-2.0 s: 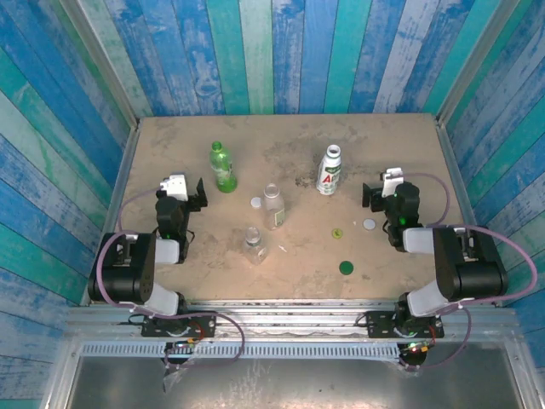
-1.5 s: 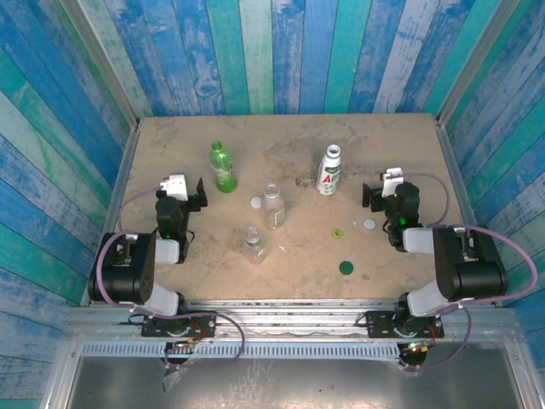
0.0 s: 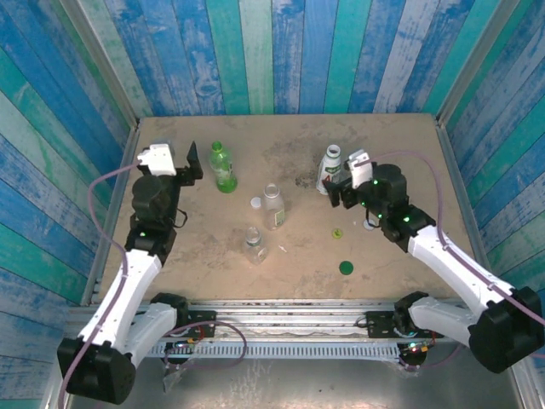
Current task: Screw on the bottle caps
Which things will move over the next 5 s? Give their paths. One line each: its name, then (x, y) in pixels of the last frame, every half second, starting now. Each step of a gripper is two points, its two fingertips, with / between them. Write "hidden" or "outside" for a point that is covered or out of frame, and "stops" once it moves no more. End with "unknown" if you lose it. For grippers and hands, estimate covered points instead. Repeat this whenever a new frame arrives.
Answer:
small clear plastic bottle: (255, 245) (255, 245) (255, 245) (255, 245) (257, 246) (264, 247) (286, 242) (299, 241) stops
robot's left gripper: (160, 146)/(194, 144) (178, 163)/(211, 176) (193, 186)/(221, 205) (194, 193)/(222, 212) (196, 193)/(224, 213) (199, 194)/(226, 214) (220, 194)/(244, 216) (266, 219)/(284, 244) (278, 225)/(297, 249) (283, 237)/(300, 262) (289, 229)/(305, 252)
robot's right gripper: (324, 181)/(353, 166) (257, 224)/(272, 202) (242, 235)/(253, 216) (243, 236)/(250, 224) (249, 234)/(255, 224) (254, 233)/(261, 224) (274, 231)/(282, 222) (293, 226)/(302, 218) stops

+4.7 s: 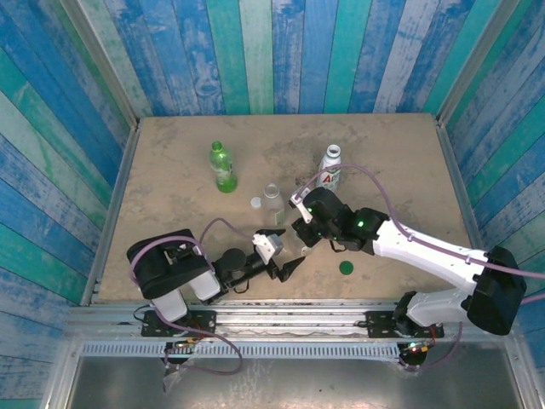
robot's left gripper: (285, 232)/(303, 257) (294, 229)/(307, 250) (295, 229)/(307, 249) (298, 230)/(306, 244) (300, 233)/(307, 247) (302, 235)/(308, 249) stops
robot's right gripper: (295, 225)/(303, 218) (293, 224)/(301, 217) (292, 224)/(301, 216) (291, 225)/(301, 216) (306, 217)/(328, 204) (356, 214)/(381, 215) (360, 223)/(376, 225) (363, 222)/(375, 224) (362, 218)/(374, 220) (340, 216)/(353, 214) (304, 229)/(316, 224)

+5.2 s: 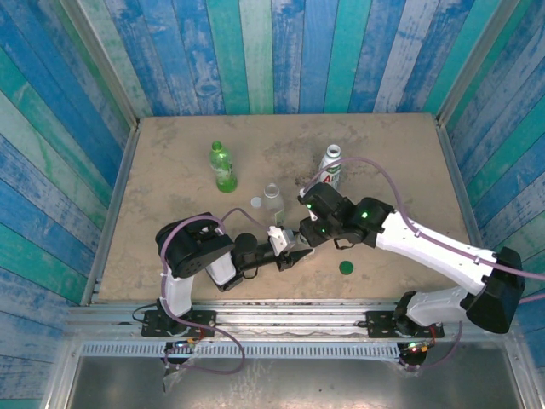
robot's right gripper: (302, 231)/(314, 225) (301, 235)/(312, 227) (300, 241)/(315, 230) (305, 227)/(318, 219) (308, 228)/(317, 223) (307, 229)/(313, 226) (312, 246)/(320, 242) (309, 228)/(316, 224) (314, 247)/(318, 245) (311, 225)/(317, 222) (315, 248)/(319, 246)

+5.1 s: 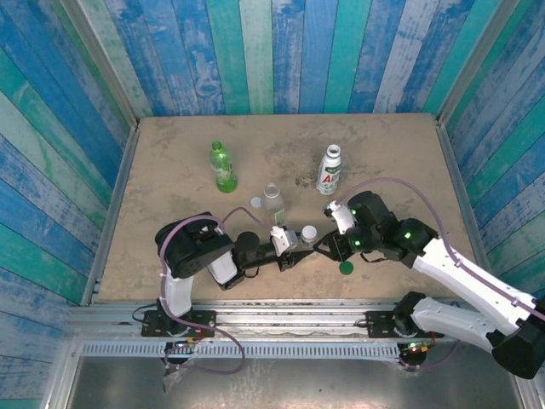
small clear plastic bottle: (308, 243) (307, 245) (308, 241) (309, 233) (311, 225) (313, 228) (315, 233) (316, 233) (316, 226) (330, 217) (304, 189)
white bottle cap: (309, 232) (307, 235) (307, 230) (309, 221) (312, 211) (314, 213) (314, 220) (314, 221) (316, 212) (330, 202) (305, 173)
robot's left gripper: (307, 236)/(312, 251) (307, 235)/(311, 252) (307, 239)/(310, 256) (306, 239)/(309, 256) (308, 215)/(315, 230) (311, 215)/(317, 230) (315, 226)/(318, 243) (315, 225)/(318, 242) (312, 216)/(318, 233) (304, 210)/(316, 240) (269, 209)/(287, 237)
robot's right gripper: (314, 247)/(322, 243) (313, 244)/(319, 218) (304, 246)/(301, 225) (303, 243)/(302, 230) (305, 215)/(312, 204) (310, 222)/(326, 200) (307, 231)/(313, 210) (309, 228)/(313, 214) (310, 218)/(317, 206) (324, 207)/(333, 197) (303, 178)/(313, 172)

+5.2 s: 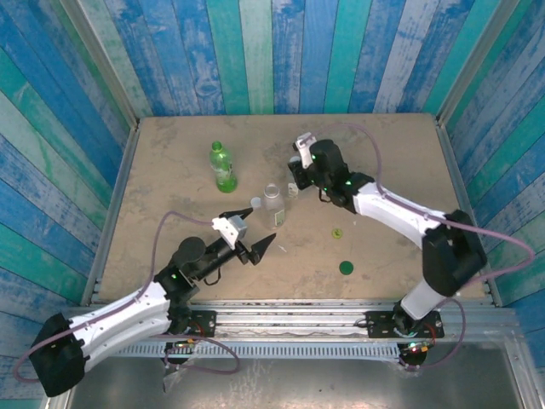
small clear plastic bottle: (294, 178) (285, 169) stops
wide clear bottle with green label: (273, 206) (273, 206) (273, 206) (273, 206) (273, 206) (273, 206) (267, 205) (252, 205) (241, 206) (235, 206) (239, 211)
white bottle cap: (295, 161) (285, 152) stops
robot's left gripper: (253, 211)/(274, 234) (245, 210)/(268, 228) (248, 209)/(270, 227) (252, 200)/(271, 219) (264, 193)/(278, 214) (269, 191)/(280, 209) (269, 194)/(278, 209) (248, 196)/(260, 210) (228, 196)/(244, 206) (220, 196)/(237, 203) (227, 200)/(243, 208)
robot's right gripper: (291, 164)/(302, 159) (281, 154)/(291, 149) (276, 153)/(293, 144) (284, 164)/(305, 147) (296, 184)/(316, 166) (298, 186)/(318, 168) (297, 188)/(317, 170) (279, 204)/(296, 188) (256, 215)/(271, 202) (247, 207)/(259, 198) (252, 207)/(260, 201)

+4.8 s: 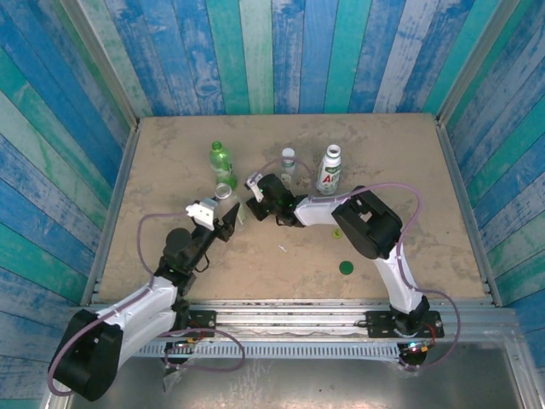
wide clear bottle with green label: (231, 206) (251, 219) (272, 233) (281, 237) (283, 237) stops
robot's left gripper: (221, 196)/(238, 204) (246, 207)/(259, 219) (270, 219)/(278, 235) (281, 224)/(288, 240) (282, 225)/(289, 241) (283, 223)/(290, 239) stops
robot's right gripper: (248, 204)/(256, 197) (270, 216)/(278, 209) (305, 232)/(314, 227) (303, 227)/(321, 218) (308, 232)/(327, 223) (308, 236)/(324, 229) (308, 236)/(321, 231) (309, 231)/(320, 226) (307, 221)/(318, 215) (287, 217)/(298, 209) (282, 222)/(292, 214)

